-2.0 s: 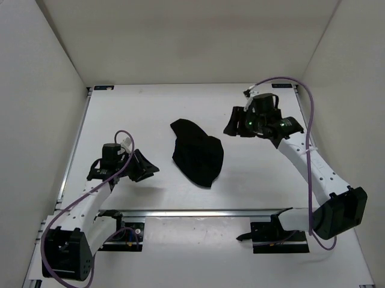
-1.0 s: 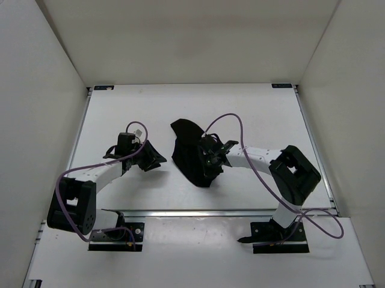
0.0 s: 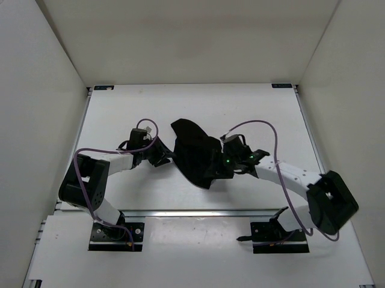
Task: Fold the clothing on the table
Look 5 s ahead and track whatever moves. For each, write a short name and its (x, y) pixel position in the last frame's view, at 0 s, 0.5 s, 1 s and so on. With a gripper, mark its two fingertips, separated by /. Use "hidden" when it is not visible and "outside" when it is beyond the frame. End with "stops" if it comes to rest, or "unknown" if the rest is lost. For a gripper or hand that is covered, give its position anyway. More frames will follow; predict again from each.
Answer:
black cloth garment: (197, 153) (201, 154) (208, 157) (205, 148) (194, 115) (163, 125) (167, 134) (169, 135) (170, 133) (172, 129) (191, 111)
robot's left gripper: (170, 160)/(176, 155) (166, 160)/(172, 154) (177, 163)/(184, 157) (189, 163)/(189, 163) (177, 82)/(177, 82) (175, 97)/(175, 97) (178, 110)/(178, 110) (179, 111)/(179, 111) (178, 112)/(178, 112) (174, 102)/(174, 102) (162, 84)/(162, 84)
robot's right gripper: (205, 175)/(213, 177) (206, 179)/(206, 179) (233, 183)/(233, 183) (232, 182)/(232, 182) (234, 109)/(234, 109) (230, 115)/(230, 115) (202, 157)/(206, 162) (198, 153)/(201, 163) (192, 153)/(193, 163) (198, 135)/(198, 135) (227, 106)/(227, 106)

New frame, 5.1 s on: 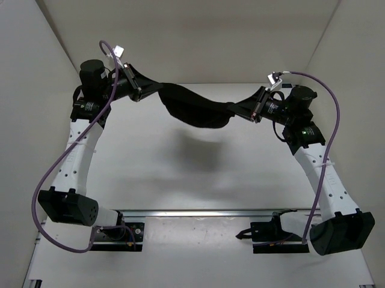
black cloth garment: (194, 107) (191, 116) (204, 135) (204, 145) (203, 146) (200, 141) (204, 145) (193, 139) (212, 155) (212, 152) (203, 101)
robot's left gripper: (163, 86)/(163, 86) (167, 73)/(167, 73) (180, 146)/(185, 143) (171, 168)/(179, 163) (171, 172)/(179, 167) (167, 173)/(176, 168) (168, 173)/(176, 168) (160, 167)/(167, 161) (173, 173)/(181, 168) (182, 175)/(182, 175) (173, 75)/(173, 75)
robot's right gripper: (229, 108)/(229, 108) (214, 96)/(214, 96) (226, 150)/(228, 152) (233, 163)/(238, 165) (229, 170)/(234, 171) (223, 159)/(223, 159) (231, 166)/(231, 166) (220, 132)/(220, 132) (234, 185)/(234, 185) (235, 183)/(235, 183) (235, 103)/(235, 103)

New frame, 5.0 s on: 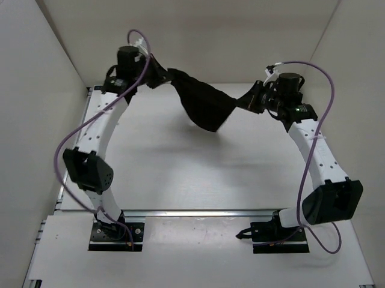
black cloth garment: (203, 101) (200, 101) (198, 94) (202, 147) (202, 155) (202, 152) (202, 159) (203, 170) (202, 160) (202, 156) (202, 155)
robot's left gripper: (175, 77)/(175, 77) (170, 85)/(170, 85) (165, 81)/(165, 81) (169, 184)/(176, 180) (169, 188)/(178, 184) (179, 184)/(179, 184) (178, 175)/(178, 175) (172, 188)/(172, 188) (176, 158)/(177, 157) (178, 139)/(180, 136) (168, 140)/(170, 133)
robot's right gripper: (234, 104)/(234, 104) (235, 103)/(235, 103) (231, 93)/(231, 93) (235, 165)/(240, 169) (234, 183)/(241, 185) (236, 187)/(236, 187) (233, 177)/(233, 177) (238, 199)/(238, 199) (236, 166)/(236, 166) (236, 144)/(238, 145) (238, 149)/(244, 153)

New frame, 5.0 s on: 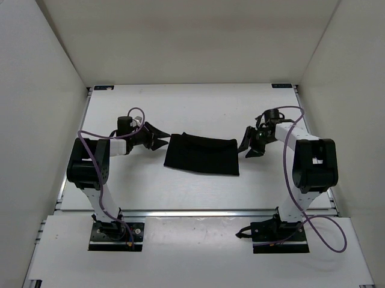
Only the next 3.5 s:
black cloth garment: (202, 155) (202, 155) (214, 157) (207, 157) (200, 156) (196, 158) stops
robot's left gripper: (168, 142)/(170, 134) (164, 152)/(168, 148) (182, 162)/(182, 162) (186, 164)/(186, 164) (185, 163)/(185, 163) (183, 164)/(184, 164) (173, 162)/(178, 158) (161, 150)/(165, 145)
robot's right gripper: (238, 152)/(244, 155) (235, 162)/(236, 163) (247, 158)/(247, 158) (222, 147)/(222, 147) (193, 152)/(193, 152) (183, 160)/(183, 160) (177, 154)/(184, 154) (182, 163)/(183, 163)

